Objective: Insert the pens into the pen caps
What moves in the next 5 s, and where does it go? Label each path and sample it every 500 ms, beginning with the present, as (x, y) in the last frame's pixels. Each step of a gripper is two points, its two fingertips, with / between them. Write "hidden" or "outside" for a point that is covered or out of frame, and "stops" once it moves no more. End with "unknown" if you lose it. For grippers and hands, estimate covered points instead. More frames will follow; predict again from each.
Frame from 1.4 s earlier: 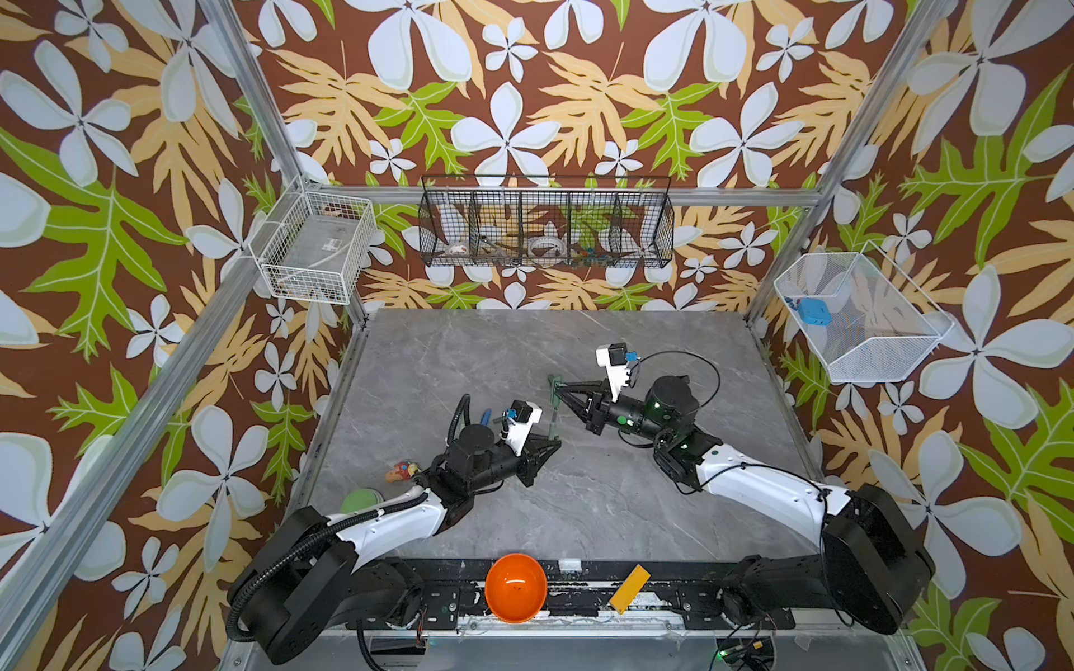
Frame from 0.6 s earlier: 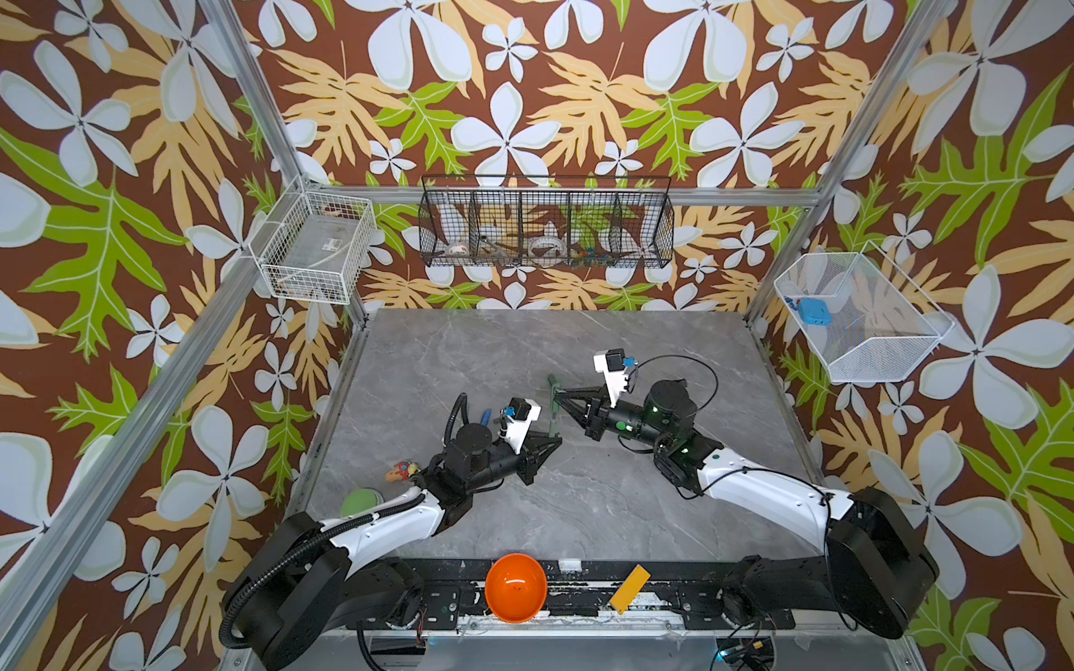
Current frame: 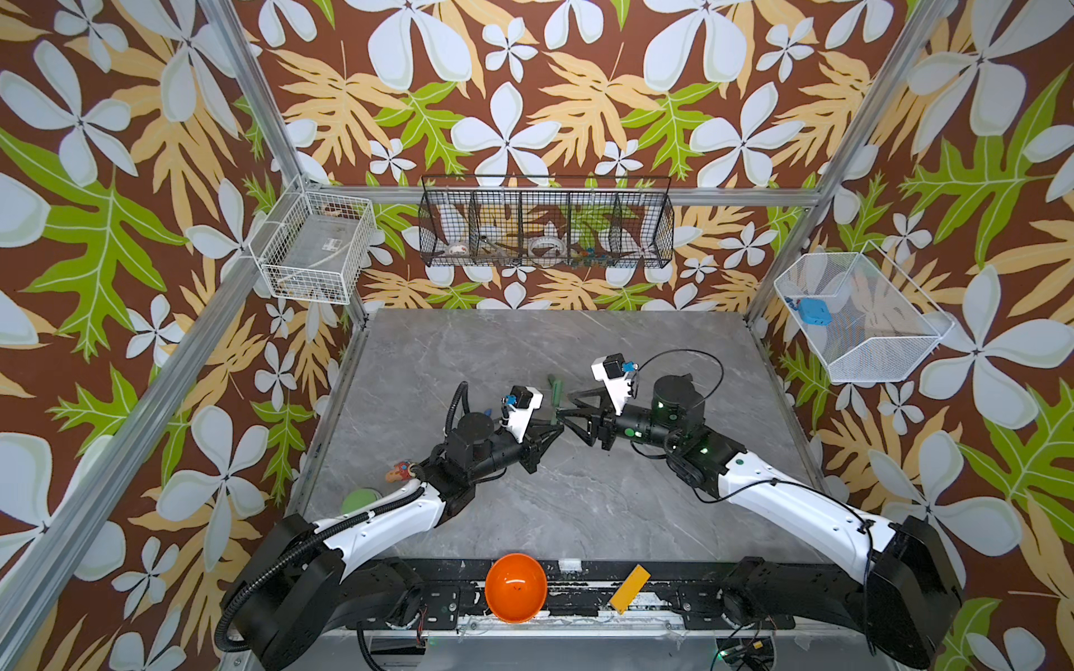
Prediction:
light green pen: (552, 416) (552, 417) (552, 417) (553, 414) (556, 406) (561, 399) (560, 398) (532, 401) (506, 416) (493, 436) hidden
light green pen cap: (555, 391) (555, 392) (555, 392) (557, 389) (560, 381) (564, 376) (563, 376) (533, 375) (506, 390) (494, 417) (495, 423)
robot's left gripper: (559, 425)/(562, 428) (559, 427)/(562, 430) (560, 428)/(563, 431) (560, 425)/(563, 428) (560, 405)/(564, 408) (566, 400)/(569, 403) (569, 398)/(572, 401) (543, 386)/(547, 388) (505, 428)/(510, 428) (493, 460)/(497, 460) (497, 464)/(501, 463)
robot's right gripper: (558, 413)/(569, 398) (554, 402)/(564, 388) (548, 396)/(555, 386) (550, 392)/(550, 390) (553, 382)/(554, 381) (559, 379)/(560, 377) (566, 374)/(567, 373) (578, 388)/(588, 377) (561, 385)/(577, 377) (521, 391)/(538, 382) (506, 399)/(523, 390)

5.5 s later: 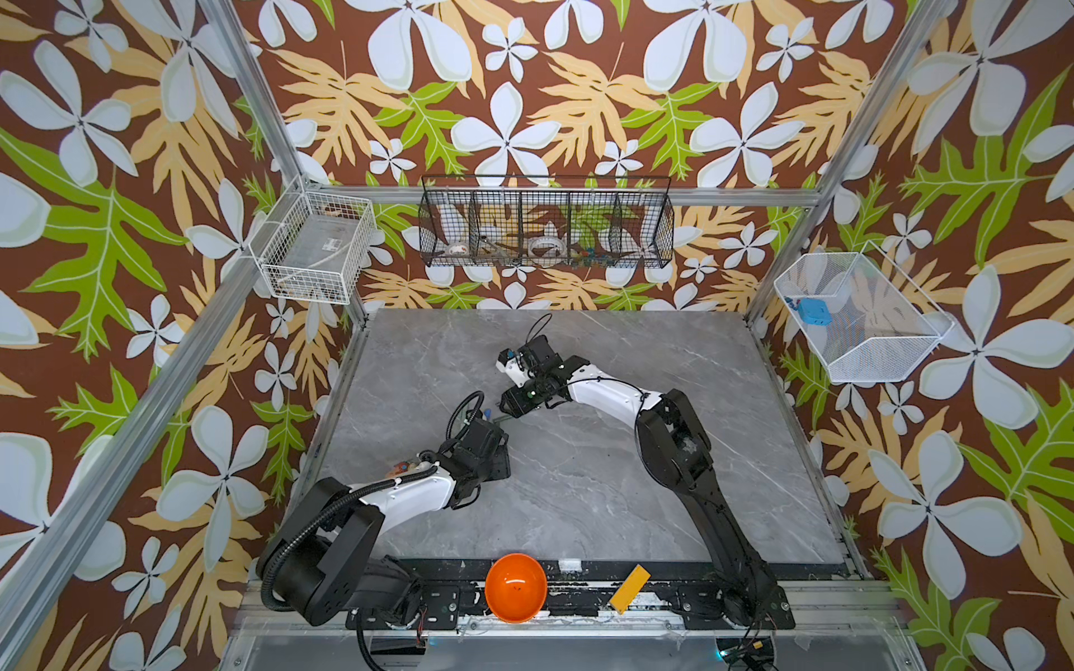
dark green pen: (517, 414) hidden (525, 426) (525, 426) (530, 432) (549, 438) stops
robot's left gripper: (478, 462)/(505, 458) (455, 435)/(490, 425) (459, 426)/(495, 419) (461, 410)/(498, 403) (465, 408)/(502, 404) (505, 403)/(535, 405) (552, 401)/(553, 402) (554, 418)/(555, 419) (550, 438)/(551, 438) (537, 443)/(554, 449) (537, 445)/(558, 454)
robot's right gripper: (501, 409)/(517, 398) (502, 424)/(516, 411) (528, 449)/(539, 433) (525, 439)/(535, 424) (537, 440)/(537, 440) (573, 458)/(580, 451) (585, 451)/(590, 448) (572, 468)/(574, 467) (572, 456)/(578, 456) (571, 439)/(580, 438) (597, 440)/(611, 438)

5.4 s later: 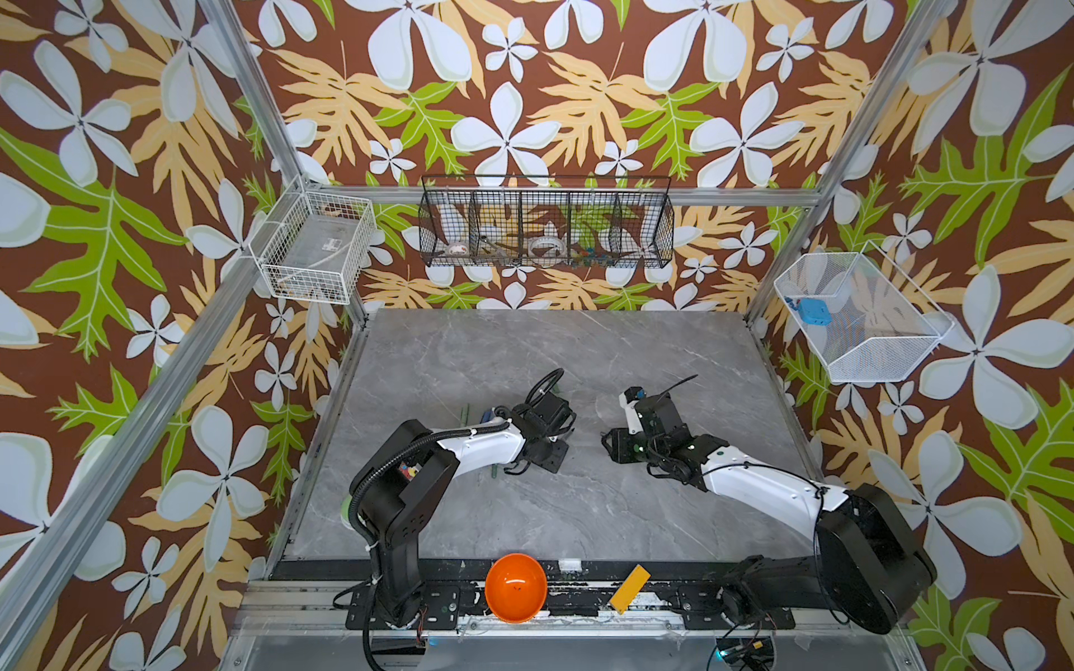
dark green pen: (552, 441) (553, 441) (563, 436) (576, 427) (581, 420) (582, 416) (582, 416) (575, 417) (543, 418) (520, 421) (515, 421)
robot's left gripper: (539, 449)/(560, 459) (543, 454)/(553, 459) (555, 455)/(558, 457) (571, 439)/(575, 440) (578, 440)/(581, 442) (562, 428)/(583, 435) (572, 434)/(590, 440) (582, 433)/(583, 433) (543, 428)/(547, 429) (521, 430)/(526, 432) (518, 431)/(523, 433)
robot's right gripper: (603, 441)/(618, 440) (605, 441)/(621, 441) (601, 436)/(618, 435) (587, 439)/(602, 441) (579, 419)/(586, 421) (582, 410)/(583, 411) (580, 409)/(580, 409) (574, 412)/(575, 412) (566, 369)/(584, 367) (545, 385)/(562, 381) (533, 383)/(549, 380)

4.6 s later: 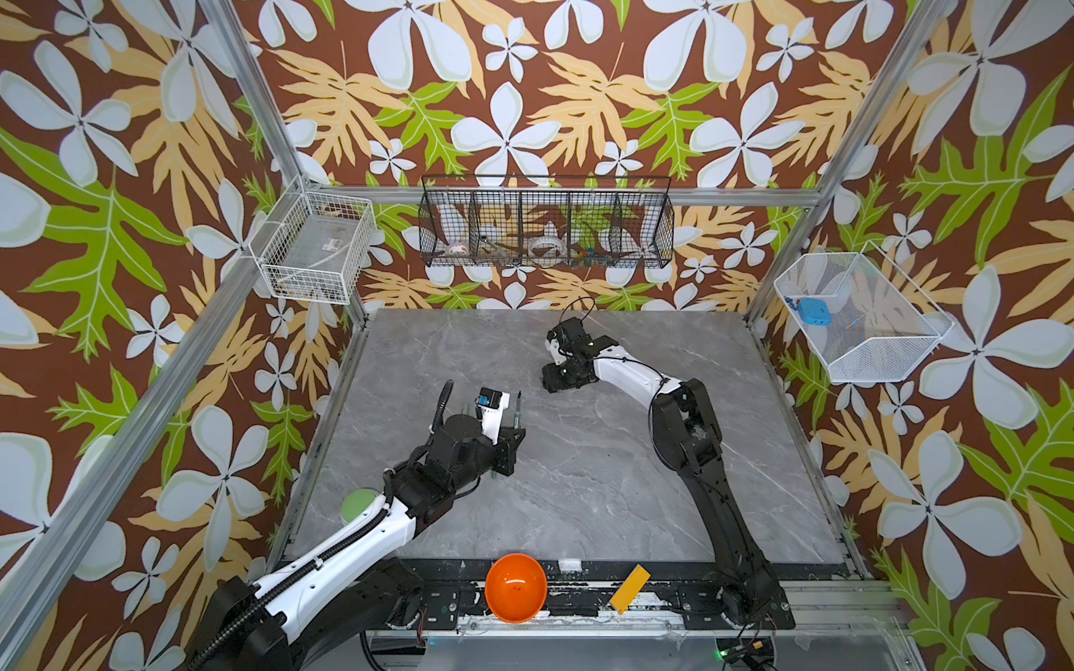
dark green pen: (515, 421) (515, 421) (515, 419) (514, 419) (512, 420) (513, 422) (513, 424) (513, 424) (517, 423) (542, 424) (559, 429)
dark green pen cap: hidden hidden hidden (525, 418) (533, 418) (537, 418) (537, 418) (542, 419) (552, 418) (570, 397) (577, 381)
robot's left gripper: (519, 431)/(524, 432) (518, 431)/(522, 433) (518, 430)/(523, 431) (518, 429)/(523, 431) (516, 428)/(521, 430) (516, 433)/(520, 434) (517, 435)/(521, 436) (515, 435)/(519, 436) (520, 432)/(524, 434) (543, 432)/(547, 434) (565, 443)/(568, 446)
robot's right gripper: (544, 385)/(562, 381) (530, 386)/(544, 383) (525, 411)/(535, 406) (511, 416)/(521, 409) (526, 433)/(537, 426) (530, 412)/(546, 406) (528, 415)/(542, 410) (532, 415)/(540, 412) (545, 410)/(550, 408) (575, 394)/(580, 393) (575, 376)/(578, 374)

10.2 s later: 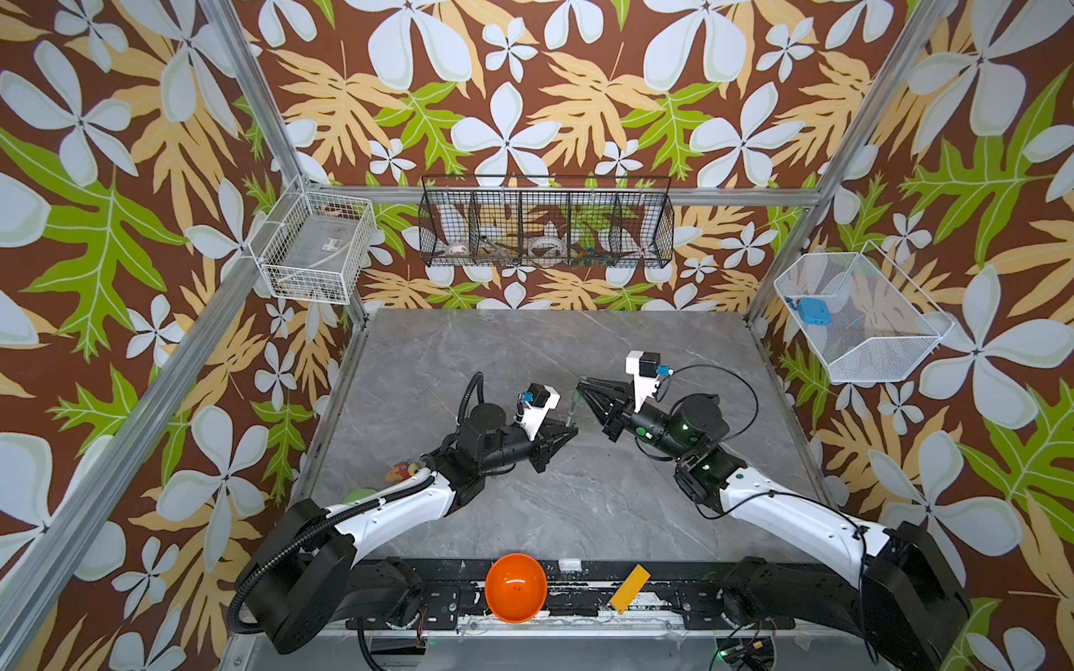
dark green pen: (569, 419) (567, 416) (566, 414) (566, 414) (566, 407) (566, 401) (554, 365) (540, 408) hidden (520, 451) (520, 451)
dark green pen cap: (579, 389) (574, 389) (571, 389) (569, 388) (570, 383) (570, 378) (551, 342) (542, 381) hidden (524, 433) (524, 433)
robot's left gripper: (572, 426)/(575, 429) (571, 419)/(574, 423) (571, 418)/(574, 422) (570, 419)/(574, 422) (569, 396)/(573, 399) (570, 401)/(574, 404) (563, 365)/(566, 368) (550, 404)/(554, 406) (518, 458)/(523, 459) (496, 449)/(526, 450) (385, 441)/(431, 426)
robot's right gripper: (578, 386)/(580, 383) (573, 399)/(582, 387) (565, 389)/(576, 376) (564, 387)/(565, 386) (565, 374)/(566, 373) (567, 381)/(568, 380) (578, 397)/(580, 394) (587, 388)/(602, 378) (614, 406)/(635, 404) (638, 402)/(666, 400) (699, 431)/(744, 440)

